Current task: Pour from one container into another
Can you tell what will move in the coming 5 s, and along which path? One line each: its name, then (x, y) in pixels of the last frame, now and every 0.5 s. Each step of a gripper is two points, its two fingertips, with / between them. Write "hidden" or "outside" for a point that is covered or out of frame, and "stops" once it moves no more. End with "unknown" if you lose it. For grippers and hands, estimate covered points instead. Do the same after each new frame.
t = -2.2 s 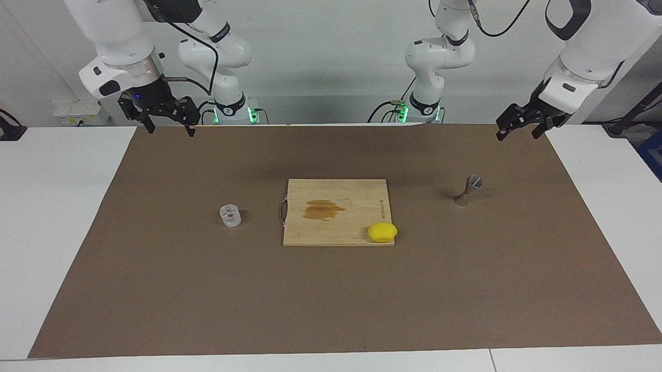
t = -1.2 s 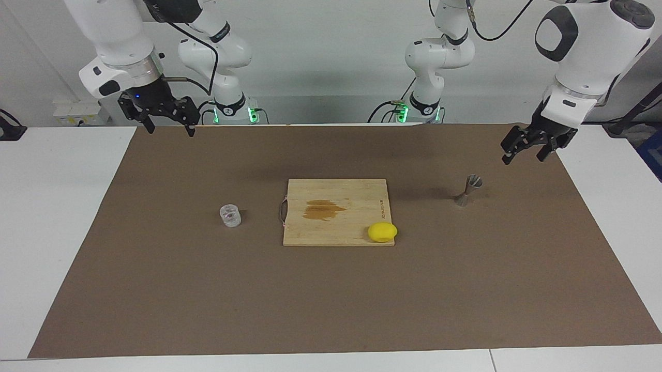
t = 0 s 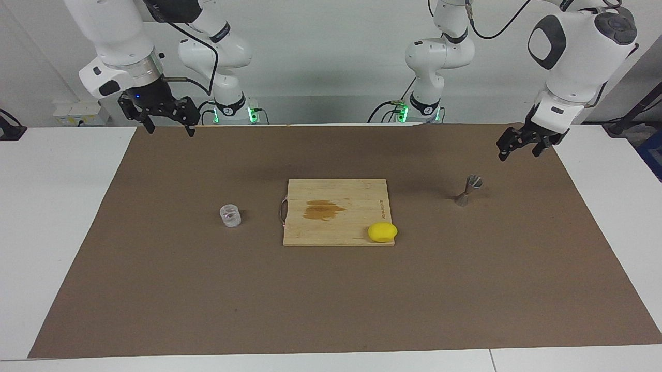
robot's left gripper: (503, 158)/(534, 153) (502, 151)/(531, 147) (527, 160)/(547, 159) (539, 159)/(554, 171) (527, 158)/(536, 182) (503, 160)/(511, 187) (491, 166)/(500, 192) (486, 165)/(497, 188) (475, 170)/(485, 194) (469, 170)/(478, 194) (469, 167)/(477, 191)
robot's right gripper: (154, 130)/(191, 133) (154, 130)/(191, 133) (153, 130)/(191, 133) (147, 118)/(185, 121) (148, 127)/(186, 130) (149, 135)/(188, 138) (149, 147)/(188, 149) (155, 148)/(192, 151) (158, 146)/(194, 149) stops

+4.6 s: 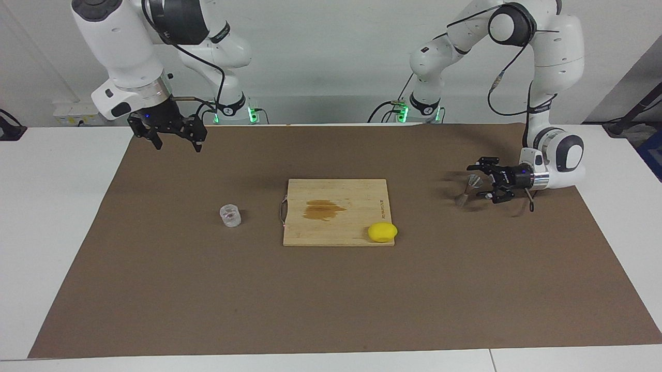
metal jigger: (469, 190) (469, 190) (469, 190) (468, 190) (465, 190) (448, 189) (416, 188) (381, 188) (345, 189) (330, 196) (328, 198)
robot's left gripper: (469, 170)/(478, 194) (469, 167)/(477, 191) (467, 169)/(474, 189) (467, 174)/(472, 187) (466, 174)/(470, 188) (449, 171)/(452, 185) (417, 168)/(419, 182) (378, 171)/(381, 186) (340, 176)/(344, 191) (324, 183)/(330, 197) (319, 185)/(325, 198)
robot's right gripper: (161, 146)/(198, 149) (161, 147)/(197, 149) (160, 147)/(196, 149) (161, 148)/(197, 149) (161, 148)/(197, 149) (161, 148)/(197, 149) (161, 148)/(197, 149) (161, 148)/(197, 149) (160, 149)/(196, 151) (164, 150)/(196, 159) (183, 159)/(202, 176)

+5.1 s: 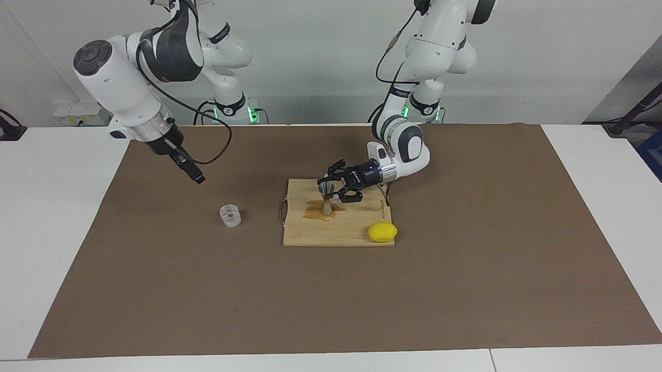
small clear glass: (231, 215) (231, 215) (231, 215) (231, 215) (231, 215) (231, 214) (234, 211) (260, 202) (285, 196) (306, 187) (312, 186)
robot's left gripper: (319, 185)/(325, 198) (327, 183)/(340, 207) (353, 180)/(365, 204) (390, 171)/(400, 194) (439, 159)/(445, 182) (493, 149)/(499, 174) (513, 142)/(522, 169) (508, 138)/(523, 166) (520, 125)/(547, 145) (520, 120)/(551, 131) (528, 126)/(560, 131)
robot's right gripper: (185, 162)/(201, 180) (194, 186)/(199, 210) (207, 198)/(205, 222) (220, 201)/(217, 225) (231, 204)/(227, 228) (238, 210)/(235, 225) (240, 209)/(237, 222) (265, 202)/(263, 216) (288, 197)/(288, 210) (303, 187)/(306, 200) (306, 184)/(311, 197)

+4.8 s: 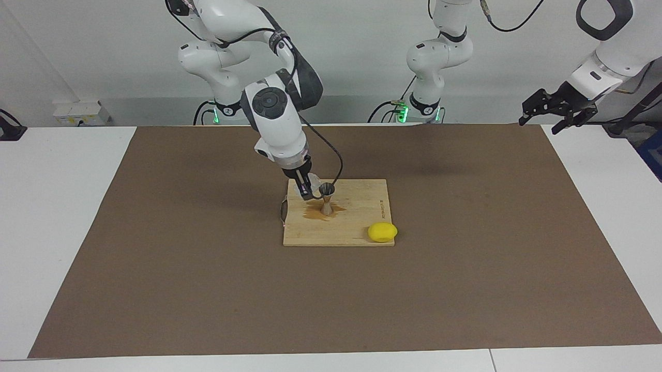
small clear glass: (312, 185) (310, 187) (310, 187) (310, 187) (310, 188) (311, 188) (313, 189) (314, 189) (297, 193) (258, 200) (234, 207)
robot's left gripper: (523, 123)/(554, 131) (508, 135)/(543, 137) (515, 134)/(549, 135) (514, 135)/(549, 135) (519, 136)/(553, 134) (519, 135)/(552, 132) (521, 134)/(553, 131) (522, 135)/(555, 132) (527, 143)/(560, 140) (522, 147)/(555, 144) (520, 147)/(553, 145)
robot's right gripper: (305, 185)/(309, 198) (304, 185)/(310, 197) (305, 185)/(311, 197) (308, 183)/(314, 195) (307, 184)/(314, 196) (308, 185)/(314, 197) (310, 187)/(315, 199) (309, 188)/(313, 201) (299, 193)/(302, 207) (259, 199)/(261, 213) (238, 206)/(238, 219)

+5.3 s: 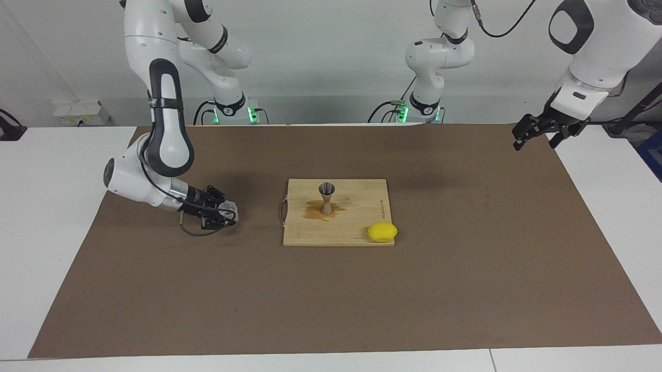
robot's right gripper: (234, 210)/(234, 223) (233, 210)/(233, 223) (219, 206)/(216, 230) (192, 201)/(195, 223) (196, 202)/(218, 214) (188, 184)/(217, 191) (163, 153)/(198, 159) (156, 145)/(193, 149) (160, 144)/(197, 148) stops

